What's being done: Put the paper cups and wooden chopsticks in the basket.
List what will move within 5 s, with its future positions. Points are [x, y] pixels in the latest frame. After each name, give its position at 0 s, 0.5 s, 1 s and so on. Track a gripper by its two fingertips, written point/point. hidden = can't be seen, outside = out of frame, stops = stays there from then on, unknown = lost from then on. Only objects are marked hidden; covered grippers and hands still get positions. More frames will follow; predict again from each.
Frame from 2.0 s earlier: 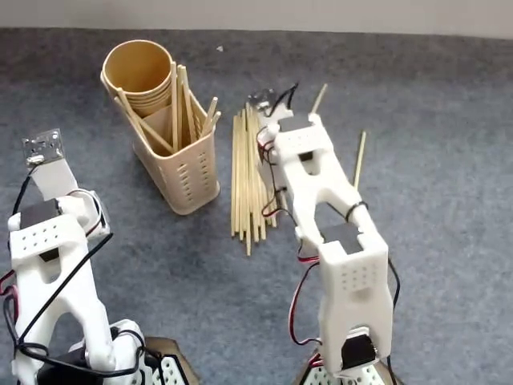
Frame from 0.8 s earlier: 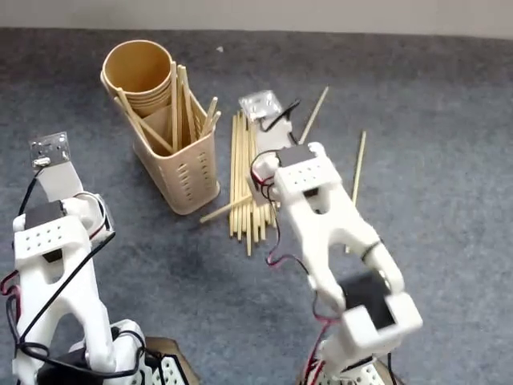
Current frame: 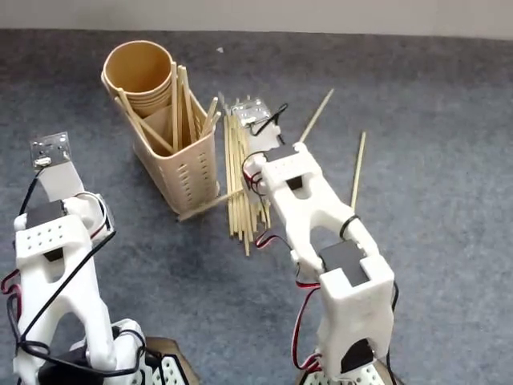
stack of paper cups: [140, 79] [140, 79] [140, 79] [140, 79] [143, 77] [150, 74] [143, 77] stops
wooden chopstick: [239, 190] [228, 177] [241, 193] stops
wooden chopstick: [244, 148] [265, 117] [285, 52] [169, 52] [166, 76] [186, 111] [186, 115] stops
wooden chopstick: [356, 191] [356, 191] hidden [356, 191] [356, 191] [356, 191] hidden hidden hidden hidden [183, 40]
right gripper: [256, 178]/[263, 176] [273, 147]/[279, 144] [283, 80]/[290, 79] [176, 90]/[183, 87] [174, 107]/[185, 103] [200, 119]/[222, 111] [288, 143]/[313, 138] [333, 172]/[361, 171] [349, 177]/[359, 177] [325, 66]/[333, 65] [178, 34]/[186, 32]

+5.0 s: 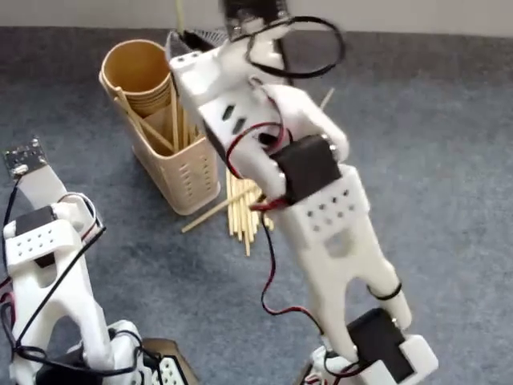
stack of paper cups: [140, 79] [142, 77] [147, 70] [142, 75] stops
wooden chopstick: [241, 193] [241, 193] [241, 193] [241, 193] [241, 193] [240, 194] [244, 194] [268, 192] [278, 197] stops
wooden chopstick: [183, 40] [185, 60] [191, 116] [190, 146] stops
wooden chopstick: [306, 136] [306, 136] [306, 136] [306, 136] [306, 136] [307, 135] [309, 135] [309, 135] [311, 133] [315, 128] [317, 125]
wooden chopstick: [258, 159] hidden [258, 159] [258, 159] [258, 159] [258, 159] [260, 159] [272, 157] [271, 160] [272, 160] [272, 146]
wooden chopstick: [266, 171] hidden [266, 171] [266, 171] [266, 171] [266, 171] [266, 170] [277, 166] [277, 166] [277, 166] [277, 154]
wooden chopstick: [250, 173] [250, 173] [250, 173] [250, 173] [250, 173] [250, 173] [253, 173] [267, 172] [274, 173] [274, 174] [277, 169]
right gripper: [178, 34]/[186, 32] [185, 90]/[192, 87] [204, 79]/[228, 71] [275, 137]/[301, 132] [269, 173]/[294, 171] [257, 178]/[283, 179] [252, 180]/[272, 180] [272, 166]/[282, 164] [271, 165]/[279, 161] [272, 168]/[280, 164] [274, 161]/[282, 157]

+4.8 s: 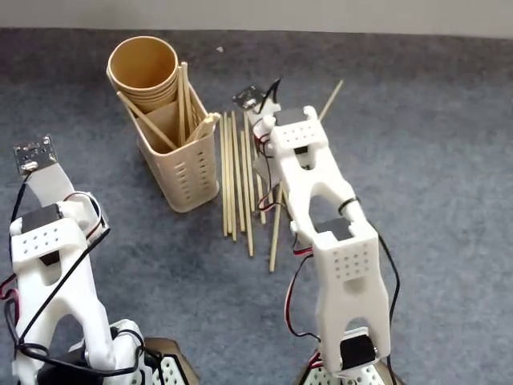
wooden chopstick: [279, 203] [283, 194] [286, 184] [286, 187] [288, 184] [267, 188] stops
wooden chopstick: [273, 160] [271, 124] [269, 85] [276, 136] [275, 164] [274, 168] [281, 162] [265, 64] [239, 64] [214, 64] [188, 64]
wooden chopstick: [277, 167] [277, 134] [276, 100] [281, 146] [281, 172] [279, 174] [282, 171] [271, 72] [283, 110] [294, 148] [306, 185]
wooden chopstick: [275, 175] [279, 159] [282, 143] [284, 187] [281, 190] stops
right gripper: [273, 170]/[281, 166] [276, 147]/[284, 143] [280, 124]/[287, 120] [282, 156]/[289, 152] [276, 174]/[290, 168] [273, 176]/[289, 169] [283, 172]/[290, 169] [274, 104]/[282, 101] [244, 98]/[255, 94] [214, 93]/[227, 88] [184, 87]/[200, 81]

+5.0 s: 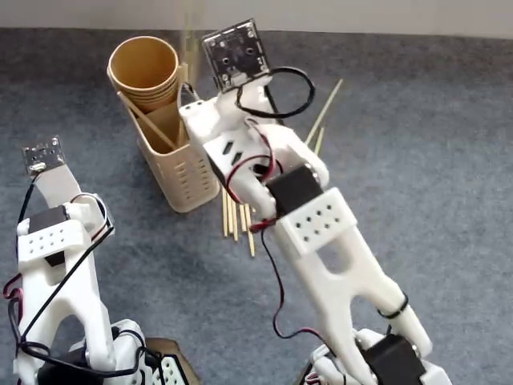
wooden chopstick: [317, 125] [317, 125] [317, 125] [317, 125] [317, 125] [317, 125] [317, 125] [298, 120] [293, 120] stops
wooden chopstick: [188, 64] [176, 108] stops
wooden chopstick: [306, 185] [306, 185] [306, 185] [306, 185] [306, 185] [306, 185] [306, 185] [303, 201] [269, 110] [216, 45] [162, 60]
right gripper: [184, 87]/[200, 81] [248, 109]/[268, 102] [276, 140]/[296, 135] [291, 154]/[312, 151] [297, 156]/[317, 155] [296, 156]/[316, 155] [295, 156]/[315, 156] [301, 164]/[307, 164] [265, 95]/[272, 93] [210, 37]/[219, 35] [163, 44]/[175, 39]

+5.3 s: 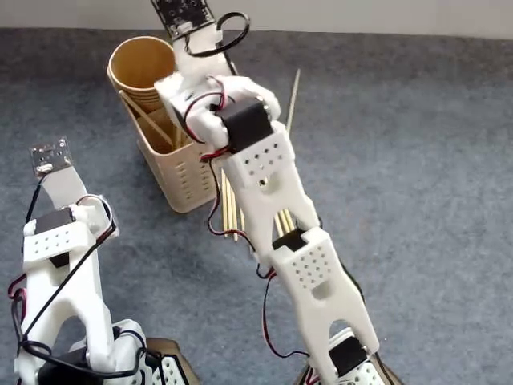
beige plastic basket: [168, 142] [171, 140] [164, 138] [152, 136] [156, 136] [159, 136] stops
stack of paper cups: [144, 75] [149, 73] [145, 71] [135, 68] [139, 68] [144, 68] stops
wooden chopstick: [188, 112] [190, 111] [181, 111] [163, 111] [170, 111] [177, 111] stops
wooden chopstick: hidden [195, 143] [184, 145] [166, 149] [171, 148] [175, 147] stops
wooden chopstick: [176, 108] [184, 110] [174, 112] [152, 114] [162, 113] [172, 113] stops
wooden chopstick: [152, 108] [151, 121] [141, 124] [126, 122] [129, 120] [133, 118] stops
wooden chopstick: [280, 191] hidden hidden hidden hidden [280, 191] [280, 191] [274, 191] [272, 185] [274, 176] [273, 92]
right gripper: [166, 90]/[184, 82] [209, 151]/[227, 142] [224, 169]/[242, 160] [220, 160]/[239, 151] [240, 168]/[258, 159] [260, 175]/[278, 167] [266, 180]/[282, 172] [259, 184]/[276, 177] [262, 183]/[275, 177] [272, 177]/[278, 174] [275, 109]/[282, 107]

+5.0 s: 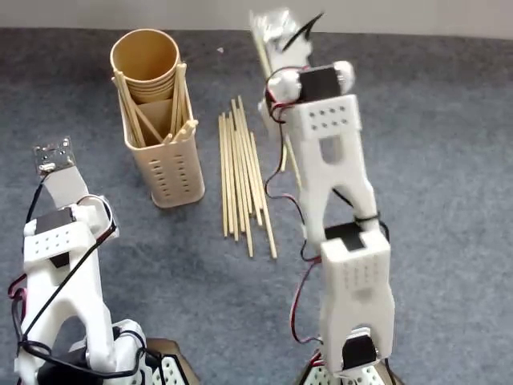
wooden chopstick: [273, 92] [188, 48] [153, 49] [150, 86] [156, 124] stops
right gripper: [275, 109]/[282, 107] [184, 45]/[191, 42] [147, 43]/[155, 39] [146, 68]/[158, 61] [169, 93]/[189, 83] [232, 147]/[252, 138] [244, 180]/[262, 171] [242, 192]/[260, 183] [250, 189]/[264, 182] [262, 170]/[270, 166] [270, 148]/[277, 144]

